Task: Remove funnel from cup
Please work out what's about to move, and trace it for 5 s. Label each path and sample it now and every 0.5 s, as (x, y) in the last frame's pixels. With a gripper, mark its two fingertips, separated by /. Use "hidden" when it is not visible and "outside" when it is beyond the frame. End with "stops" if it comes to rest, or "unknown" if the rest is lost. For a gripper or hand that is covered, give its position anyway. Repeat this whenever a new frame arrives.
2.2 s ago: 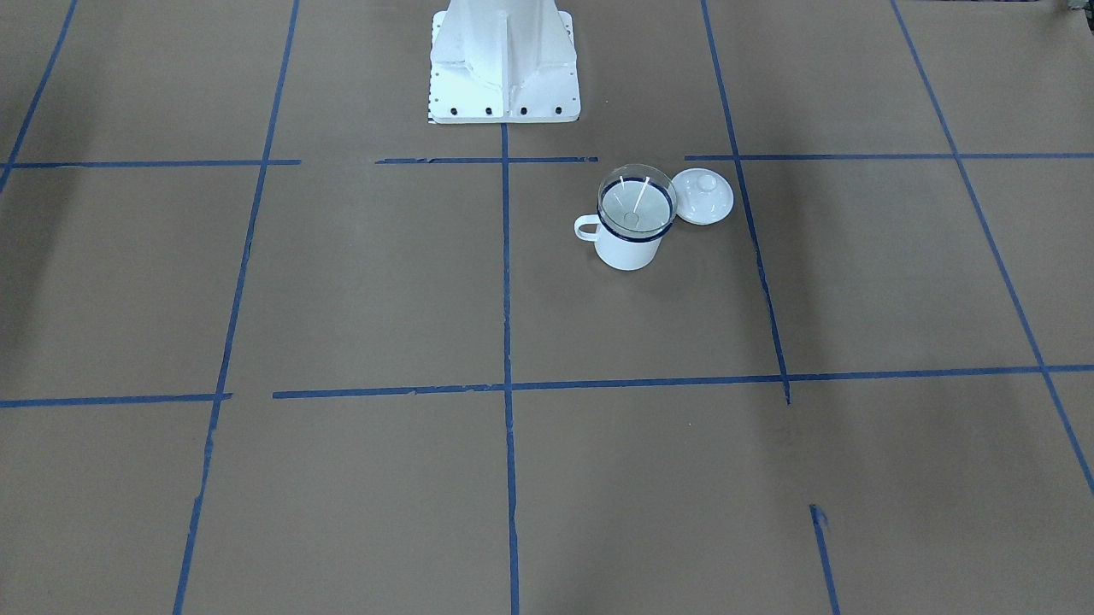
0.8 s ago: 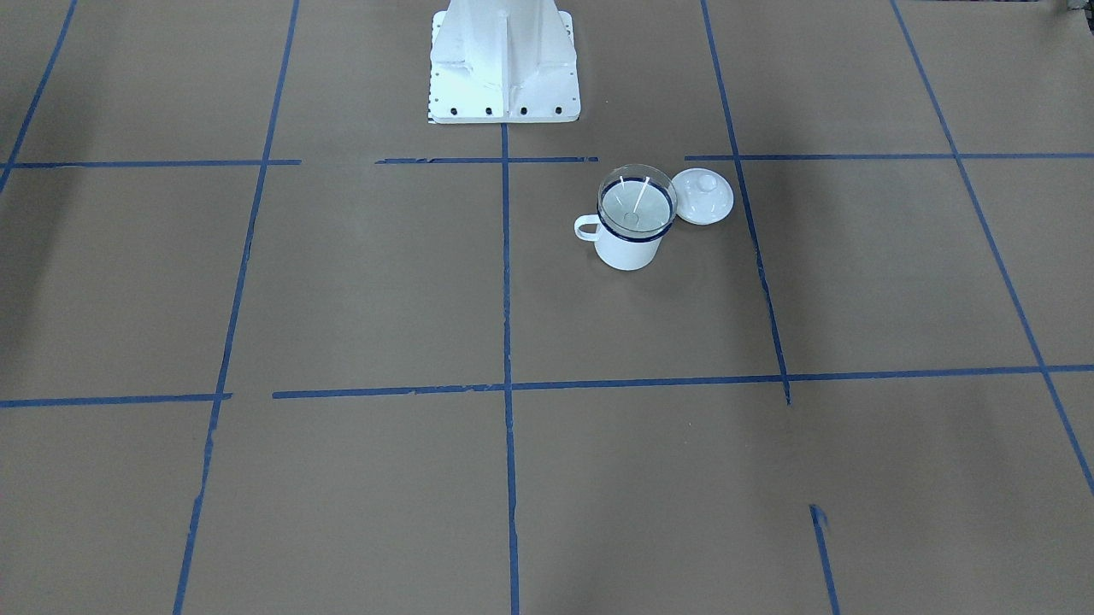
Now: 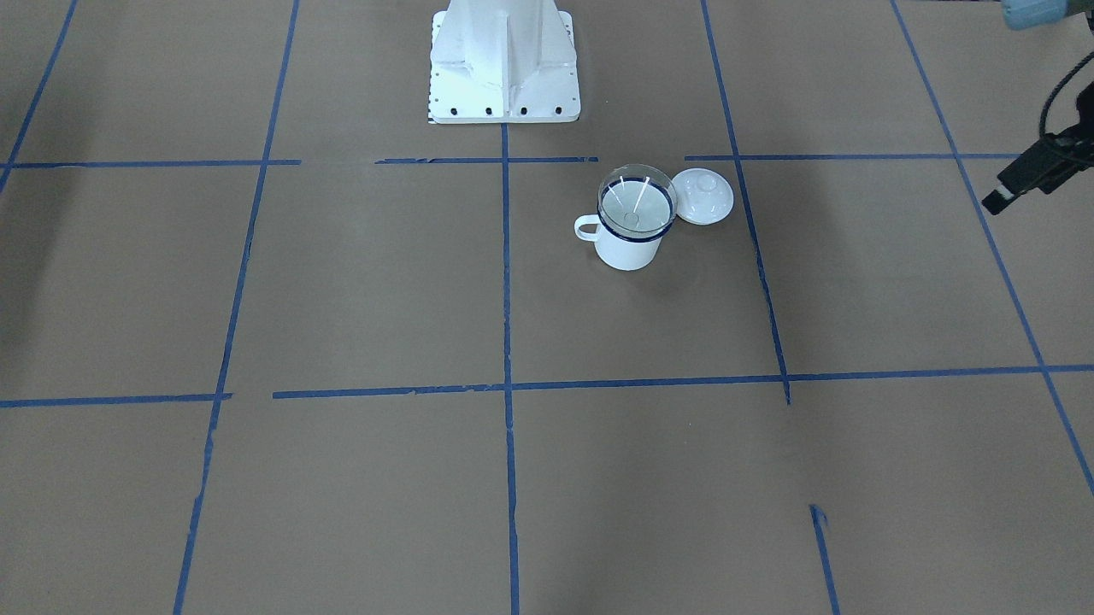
clear plastic funnel: (636, 202) (636, 202) (636, 202) (636, 202) (636, 202) (636, 202) (635, 199) (635, 196) (637, 205) (652, 263) (667, 321)
robot's left gripper: (1039, 191)/(990, 209) (844, 203)/(799, 233) (719, 204)/(672, 238) (669, 209)/(624, 239) (639, 212)/(597, 237) (630, 212)/(596, 233) (623, 217)/(598, 232) (609, 219)/(607, 220) (617, 187)/(615, 188) (639, 220)/(637, 221) (650, 329)/(649, 330)

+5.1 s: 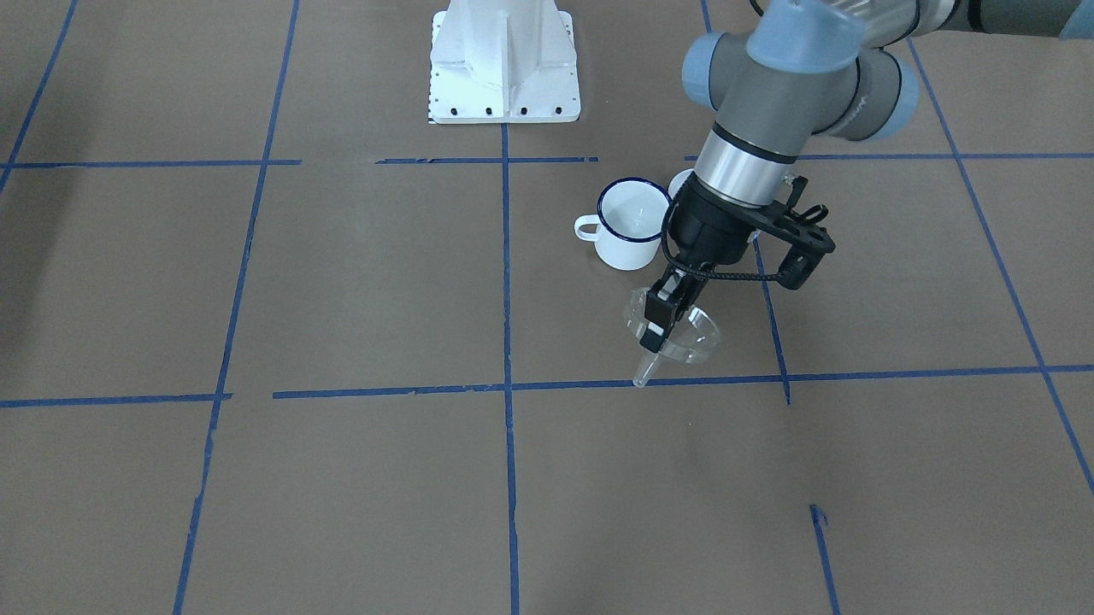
clear plastic funnel: (670, 333) (689, 393) (702, 438) (693, 428) stops
robot's left gripper: (655, 354)/(654, 355) (695, 442)/(694, 443) (699, 439)/(699, 440) (696, 433)/(696, 433) (698, 434)/(698, 435) (707, 408)/(700, 427) (739, 350)/(712, 370) (803, 251)/(766, 272) (775, 181)/(735, 207) (726, 167)/(687, 193) (725, 174)/(687, 199)

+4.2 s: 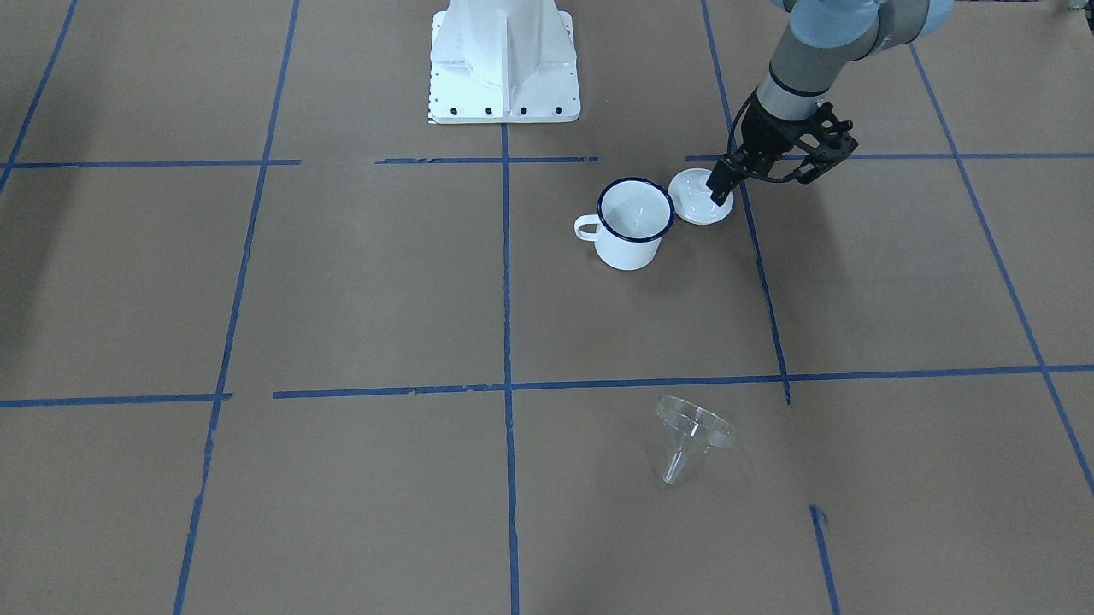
white round lid: (701, 196) (701, 196) (701, 196) (700, 196) (701, 195) (720, 176) (738, 157) (695, 179) (652, 201) (644, 203) (640, 202)
robot's left gripper: (746, 175)/(706, 200) (725, 169)/(685, 195) (724, 176)/(688, 199) (718, 181)/(692, 198) (712, 185)/(696, 195) (731, 161)/(716, 170) (749, 143)/(735, 154) (697, 164)/(682, 178) (662, 184)/(647, 199) (654, 184)/(640, 199) (651, 183)/(636, 197)

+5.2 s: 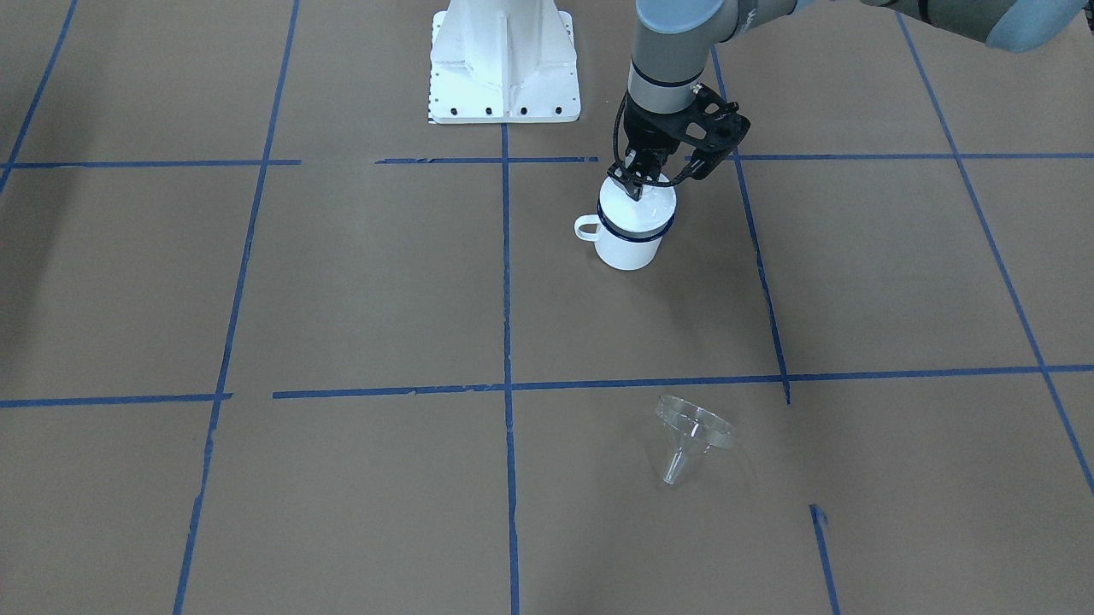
robot's left gripper: (651, 184)/(636, 199) (651, 187)/(636, 201) (649, 186)/(634, 200) (651, 184)/(632, 202) (678, 176)/(633, 211) (836, 216)/(774, 239) outside/(1036, 223) outside outside outside outside

